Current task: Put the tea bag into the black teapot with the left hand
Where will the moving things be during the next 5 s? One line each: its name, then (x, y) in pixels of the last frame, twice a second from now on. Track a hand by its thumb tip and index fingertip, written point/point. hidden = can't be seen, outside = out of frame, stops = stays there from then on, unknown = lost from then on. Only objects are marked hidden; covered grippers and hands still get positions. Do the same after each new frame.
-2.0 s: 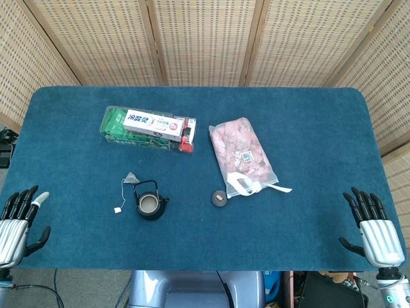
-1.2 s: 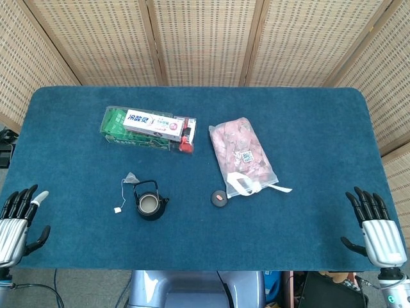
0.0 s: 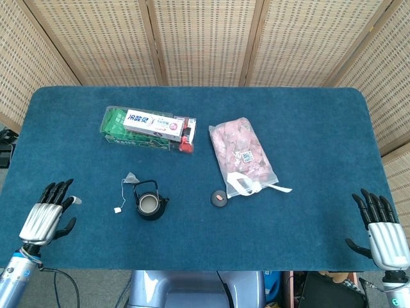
tea bag: (131, 179) (131, 179) (131, 179) (131, 179) (131, 179) (131, 179) (131, 179) (131, 179) (131, 179) (131, 182) (131, 218)
left robot hand: (74, 218)/(80, 202) (89, 215)/(93, 204) (101, 212)/(105, 203) (109, 211)/(112, 203) (113, 212)/(117, 205) (115, 214)/(118, 205) (116, 215)/(118, 208) (118, 214)/(120, 210) (120, 213)/(121, 210) (119, 210)/(120, 207) (118, 205)/(119, 201)
right robot hand: (347, 240)/(353, 195) (348, 240)/(356, 196) (349, 242)/(357, 196) (352, 242)/(360, 197) (354, 243)/(363, 198) (355, 244)/(366, 199) (357, 245)/(367, 200) stops

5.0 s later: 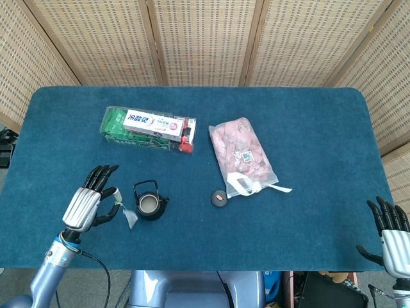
tea bag: (131, 218) (134, 216) (153, 211) (146, 207) (147, 204) stops
left robot hand: (118, 205)/(119, 201) (128, 203)/(130, 200) (132, 200)/(134, 197) (131, 198)/(133, 194) (127, 201)/(129, 197) (120, 214)/(122, 210) (116, 222)/(124, 212) (112, 226)/(122, 202) (108, 231)/(118, 197) (109, 224)/(127, 194) (121, 222)/(141, 200)
right robot hand: (357, 246)/(368, 201) (358, 247)/(369, 202) (358, 247)/(369, 202) (357, 246)/(368, 201) (357, 246)/(368, 201) (357, 246)/(367, 201) (357, 246)/(367, 201) (355, 246)/(364, 201) (354, 246)/(363, 201) (351, 244)/(359, 199) (350, 244)/(357, 199)

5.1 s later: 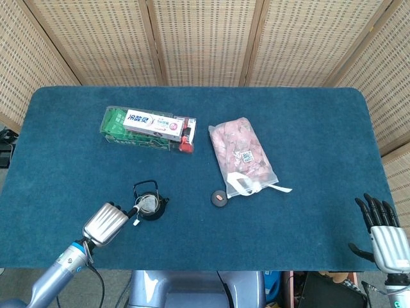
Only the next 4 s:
left robot hand: (124, 221)/(145, 201) (132, 221)/(147, 209) (135, 221)/(147, 209) (131, 221)/(146, 207) (132, 218)/(147, 204) (131, 219)/(146, 204) (124, 219)/(141, 201) (98, 211)/(114, 186) (70, 207)/(78, 180)

